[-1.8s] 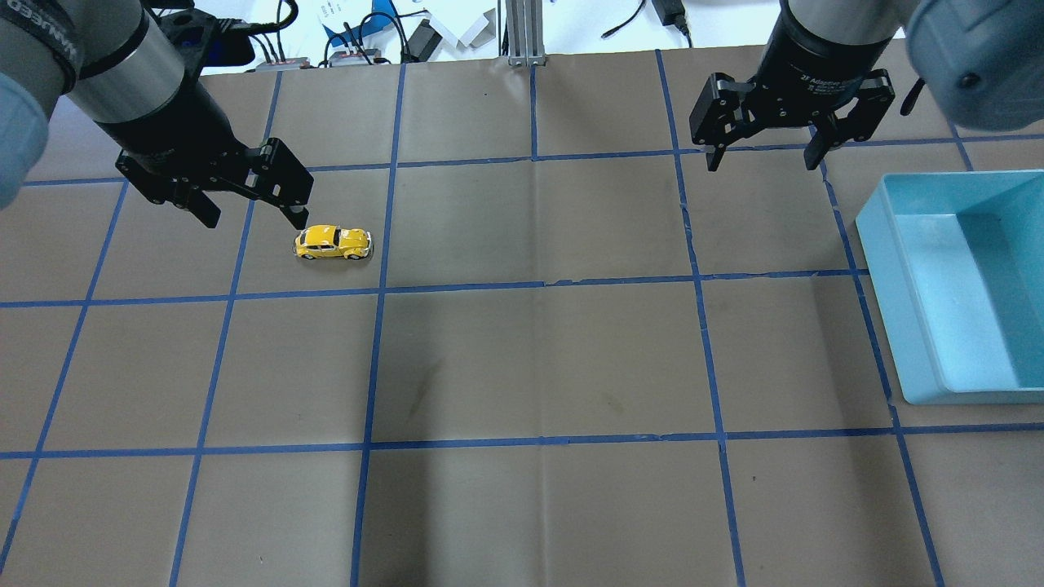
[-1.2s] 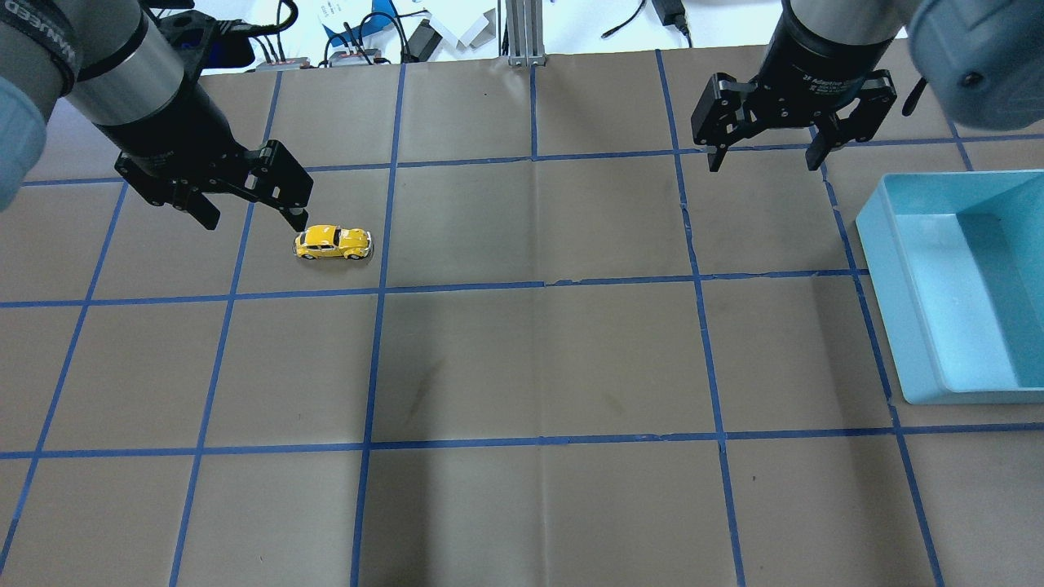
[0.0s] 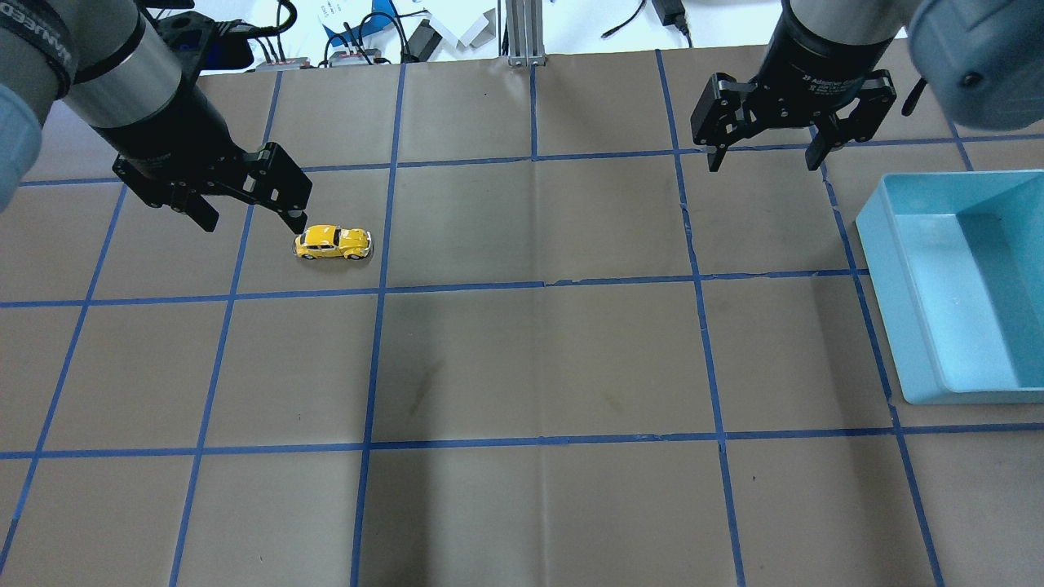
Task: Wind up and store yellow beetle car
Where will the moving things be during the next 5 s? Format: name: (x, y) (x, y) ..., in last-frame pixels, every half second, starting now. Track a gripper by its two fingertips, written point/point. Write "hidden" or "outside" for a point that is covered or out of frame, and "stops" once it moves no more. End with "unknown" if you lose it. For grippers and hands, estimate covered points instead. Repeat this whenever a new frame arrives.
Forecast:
robot's left gripper: (219, 223)/(299, 225) (218, 223)/(299, 225) (219, 223)/(299, 225) (217, 225)/(298, 227) (218, 226)/(298, 229) (211, 217)/(291, 218) (244, 189)/(314, 191) (240, 176)/(302, 198) (268, 204)/(328, 224) (282, 207)/(341, 226) (284, 222)/(342, 241)

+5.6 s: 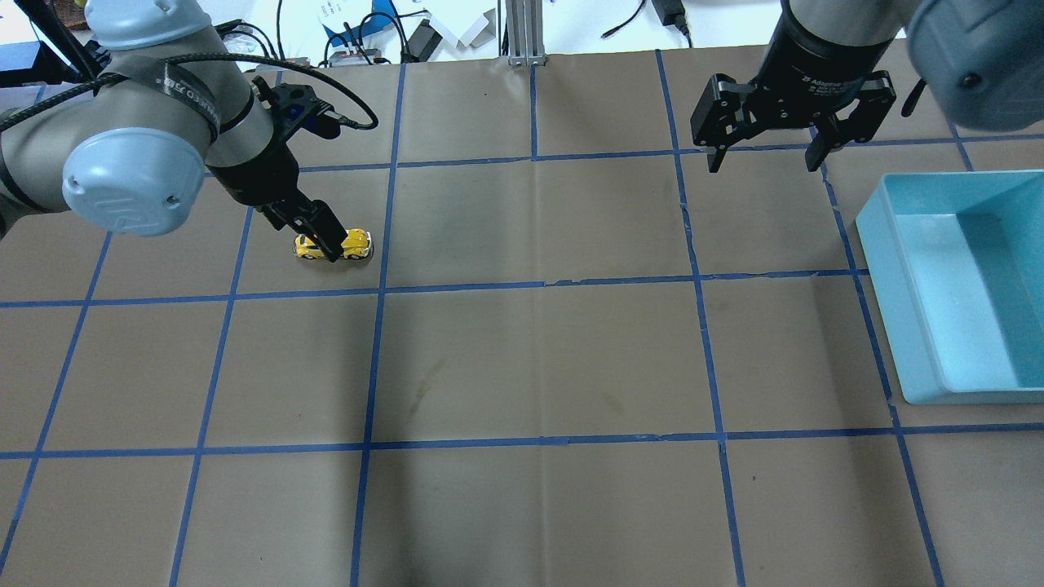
robot's left gripper: (285, 227)/(337, 253) (286, 205)/(308, 255) (275, 189)/(277, 243) (312, 180)/(306, 232) (319, 203)/(312, 251) (322, 217)/(315, 264) (316, 215)/(311, 262) (317, 219)/(312, 266) (318, 226)/(314, 264) stops

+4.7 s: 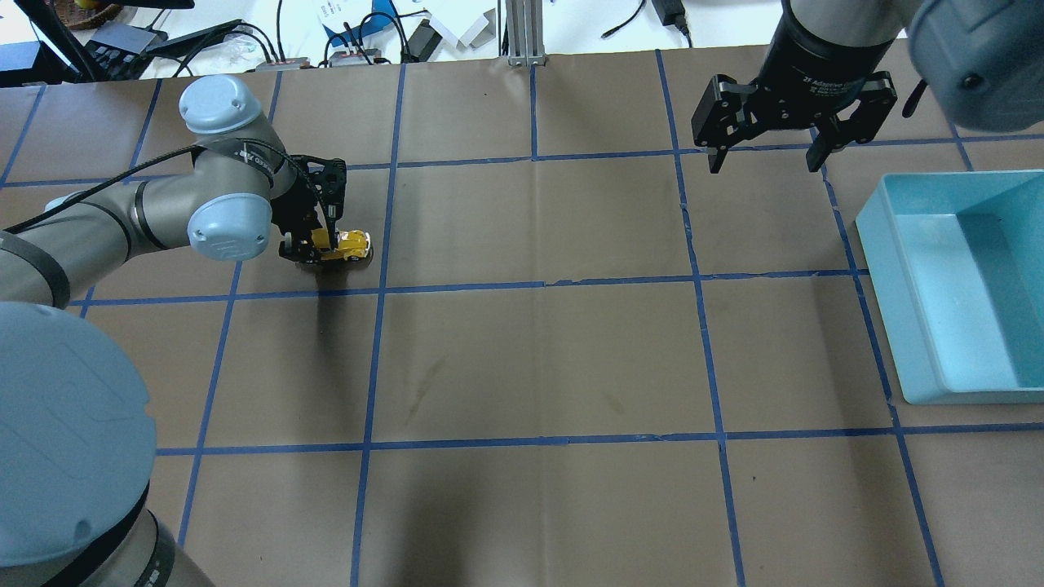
yellow toy beetle car: (333, 245) (331, 245) (326, 246) (309, 248) (295, 249) (287, 251) (274, 252) (286, 251) (309, 249) (341, 247) (409, 241)
robot's left gripper: (317, 233)/(314, 257) (315, 233)/(312, 257) (303, 236)/(299, 259) (294, 237)/(291, 260) (279, 238)/(276, 261) (270, 239)/(267, 263) (256, 240)/(252, 264) (249, 242)/(246, 266) (236, 214)/(231, 262) (210, 192)/(207, 244) (212, 167)/(229, 222)

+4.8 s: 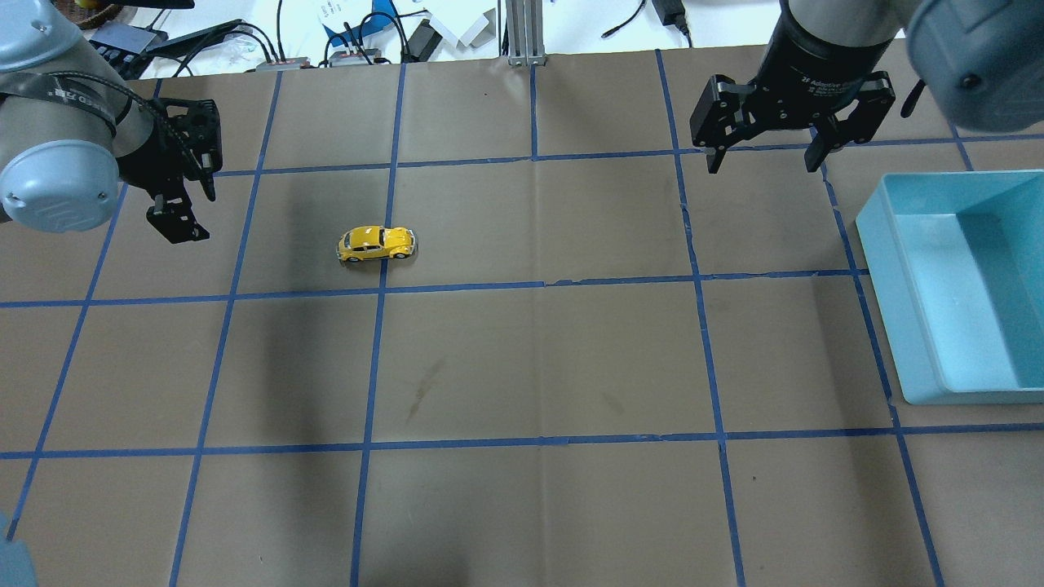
yellow toy beetle car: (377, 245) (457, 237) (530, 231) (592, 225) (620, 222) stops
robot's left gripper: (199, 179)/(204, 233) (248, 160)/(284, 208) (264, 188)/(322, 212) (225, 269)/(302, 271) (136, 303)/(233, 297) (141, 312)/(238, 303) (155, 295)/(248, 288) (181, 236)/(267, 234) (187, 238)/(273, 238) stops
robot's right gripper: (715, 166)/(805, 165) (714, 166)/(804, 165) (714, 166)/(804, 165) (714, 166)/(804, 165) (713, 166)/(803, 164) (724, 155)/(815, 153) (721, 164)/(810, 162) (681, 176)/(761, 179) (649, 175)/(711, 162) (650, 188)/(685, 151) (651, 213)/(659, 168)

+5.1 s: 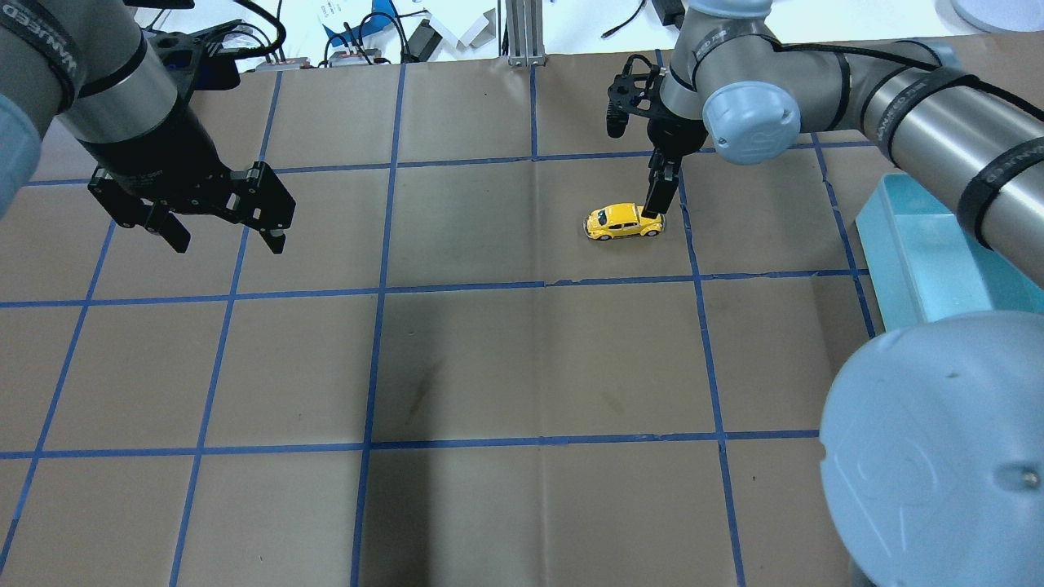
yellow toy beetle car: (625, 222) (625, 222) (625, 222) (625, 222) (649, 208) (700, 174) (789, 140) (962, 153) (1014, 181) (1018, 238) (1002, 277)
robot's right gripper: (648, 216)/(654, 171) (644, 233)/(635, 189) (642, 235)/(628, 191) (634, 238)/(626, 209) (640, 221)/(634, 198) (722, 175)/(728, 149) (834, 140)/(842, 111) (972, 158)/(991, 132) (1017, 192)/(1042, 172) (1018, 242)/outside (987, 281)/(1019, 283)

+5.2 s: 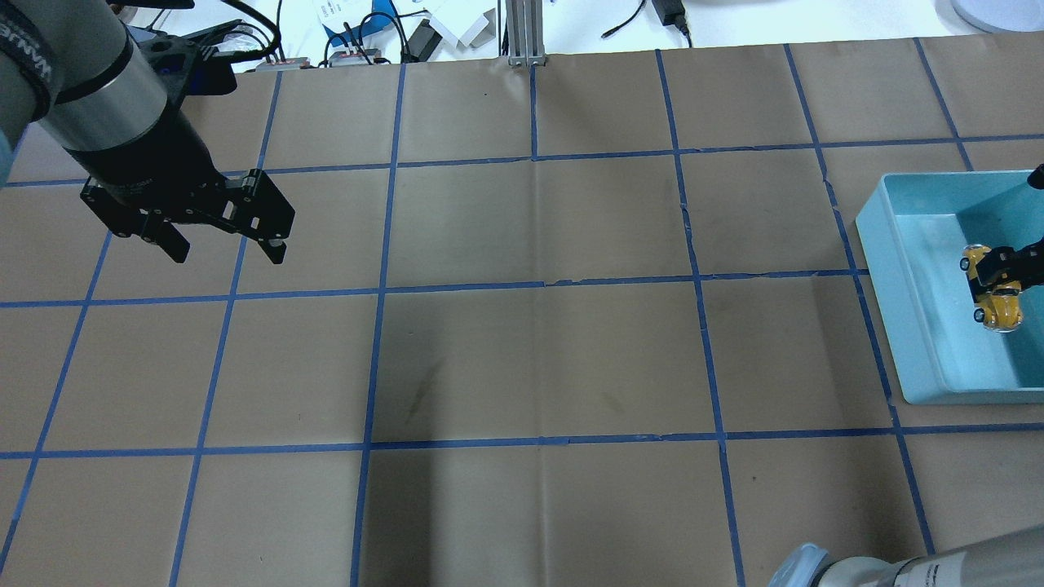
yellow toy beetle car: (993, 289) (983, 302) (986, 309) (958, 316) stops
robot's left gripper: (186, 253)/(275, 255) (194, 249)/(281, 250) (195, 249)/(281, 250) (199, 250)/(285, 251) (215, 248)/(299, 248) (197, 247)/(282, 248) stops
robot's right gripper: (981, 287)/(1013, 287) (970, 302)/(1002, 299) (978, 308)/(1021, 303) (983, 285)/outside (1011, 228)/outside (968, 112)/outside (809, 77)/(903, 82) (682, 76)/(769, 89) (666, 81)/(752, 95) (665, 113)/(752, 120) (667, 122)/(753, 126)

